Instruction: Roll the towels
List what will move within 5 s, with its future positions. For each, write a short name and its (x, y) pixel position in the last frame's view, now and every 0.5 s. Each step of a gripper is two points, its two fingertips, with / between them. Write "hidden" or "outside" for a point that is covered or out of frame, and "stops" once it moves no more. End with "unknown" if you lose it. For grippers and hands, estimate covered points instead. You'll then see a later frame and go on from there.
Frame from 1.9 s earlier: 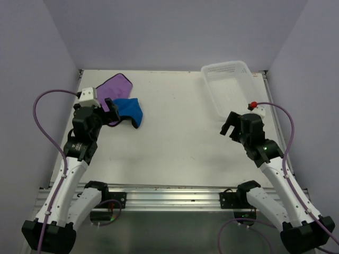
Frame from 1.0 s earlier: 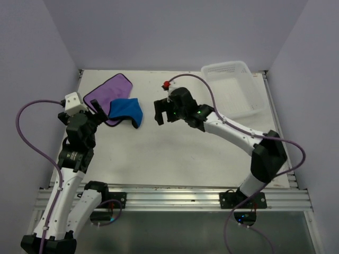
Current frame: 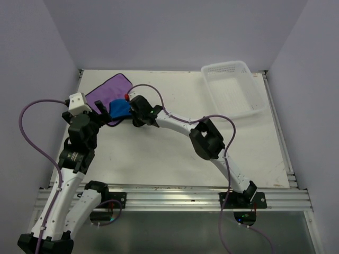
blue towel: (126, 112) (140, 124) (163, 145) (178, 155) (182, 155) (183, 156) stops
robot's left gripper: (84, 114)/(104, 107) (83, 114)/(103, 107) (84, 114)/(104, 107) (109, 113)/(127, 111) (126, 122)/(142, 122) (144, 138)/(157, 140) (146, 150)/(156, 151) (153, 148)/(157, 149) (156, 150)/(156, 150) (153, 151)/(153, 151) (150, 150)/(150, 150)
robot's right gripper: (139, 121)/(140, 120) (135, 107)/(135, 107) (183, 154)/(183, 154) (198, 156)/(209, 152) (201, 149)/(215, 146) (203, 165)/(212, 163) (203, 174)/(211, 173) (201, 173)/(208, 172) (200, 173)/(209, 172) (201, 177)/(208, 176) (194, 179)/(201, 178)

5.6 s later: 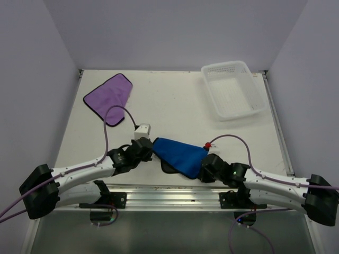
blue towel: (180, 158) (174, 158) (170, 155) (168, 152) (166, 152) (165, 149) (164, 158) (172, 160) stops
robot's left gripper: (149, 151)/(149, 151) (146, 143)/(146, 143) (140, 131)/(140, 131) (134, 131)/(134, 131) (132, 133)/(132, 133) (130, 130)/(130, 130) (133, 136)/(133, 136) (144, 138)/(144, 138) (146, 136)/(146, 136) (145, 147)/(145, 147) (142, 149)/(142, 149)
robot's right gripper: (198, 177)/(198, 177) (192, 166)/(192, 166) (187, 150)/(187, 150) (192, 146)/(192, 146) (190, 146)/(190, 146) (191, 144)/(191, 144) (190, 153)/(190, 153) (200, 146)/(200, 146) (196, 150)/(196, 150) (198, 162)/(198, 162) (196, 165)/(196, 165)

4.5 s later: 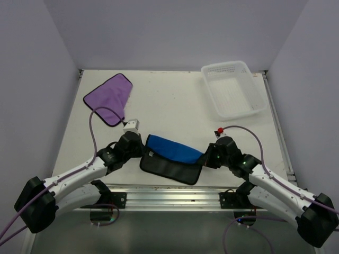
blue towel: (173, 160) (172, 160) (173, 162) (173, 163) (174, 164) (174, 166) (174, 167) stops
robot's left gripper: (144, 147)/(144, 147) (142, 149)/(142, 149) (141, 151)/(141, 151) (139, 158)/(139, 158) (141, 159)/(141, 159) (141, 163)/(141, 163) (139, 165)/(139, 165) (140, 166)/(140, 166) (139, 167)/(141, 167) (136, 165)/(145, 164) (146, 151)/(151, 151)
robot's right gripper: (198, 162)/(198, 162) (196, 165)/(196, 165) (199, 174)/(199, 174) (198, 178)/(198, 178) (198, 180)/(198, 180) (199, 183)/(199, 183) (200, 185)/(200, 185) (200, 189)/(200, 189) (198, 191)/(201, 191) (199, 183)/(200, 183) (204, 173)/(204, 173)

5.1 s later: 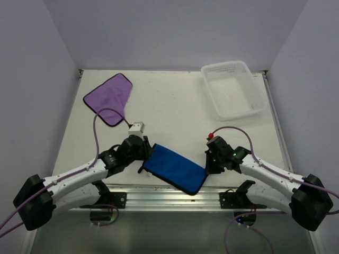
blue towel: (175, 169) (171, 166) (172, 162) stops
robot's left gripper: (148, 150)/(153, 150) (157, 149)/(158, 149) (151, 142)/(152, 142) (151, 144)/(151, 144) (148, 149)/(148, 149) stops
robot's right gripper: (205, 173)/(205, 173) (199, 159)/(200, 159) (196, 136)/(197, 136) (190, 143)/(190, 143) (178, 145)/(178, 145) (180, 156)/(183, 155) (185, 160)/(195, 159) (198, 155)/(202, 155) (201, 164)/(206, 165) (200, 163)/(205, 163) (198, 162)/(203, 162)

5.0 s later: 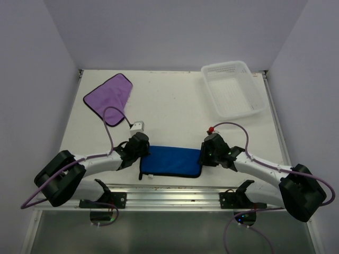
blue towel: (171, 161) (171, 161) (171, 162) (177, 159) (184, 156) (181, 156) (177, 158) (173, 159) (169, 161) (163, 166) (161, 168)
robot's left gripper: (148, 148)/(148, 148) (148, 148)/(148, 148) (144, 143)/(151, 142) (140, 132)/(148, 132) (135, 126)/(153, 127) (121, 118)/(142, 119) (117, 120)/(138, 121) stops
robot's right gripper: (198, 162)/(202, 162) (199, 162)/(201, 162) (200, 162)/(200, 162) (203, 152)/(203, 152) (210, 145)/(210, 145) (196, 147)/(196, 147) (181, 148)/(181, 148) (167, 153)/(167, 153) (159, 156)/(159, 156) (153, 162)/(153, 162) (150, 168)/(150, 168)

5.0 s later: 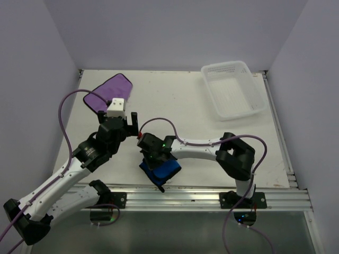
robot's left gripper: (115, 120)/(135, 121) (114, 119)/(135, 120) (110, 119)/(131, 119) (135, 121)/(135, 121) (151, 147)/(151, 147) (155, 151)/(155, 151) (156, 161)/(156, 161) stops
robot's right gripper: (150, 169)/(150, 169) (147, 175)/(151, 172) (146, 171)/(147, 170) (163, 158)/(163, 158) (166, 150)/(166, 150) (160, 151)/(160, 151) (161, 154)/(161, 154) (159, 155)/(163, 154) (169, 158)/(173, 157) (175, 162)/(178, 161) (178, 160)/(182, 159)

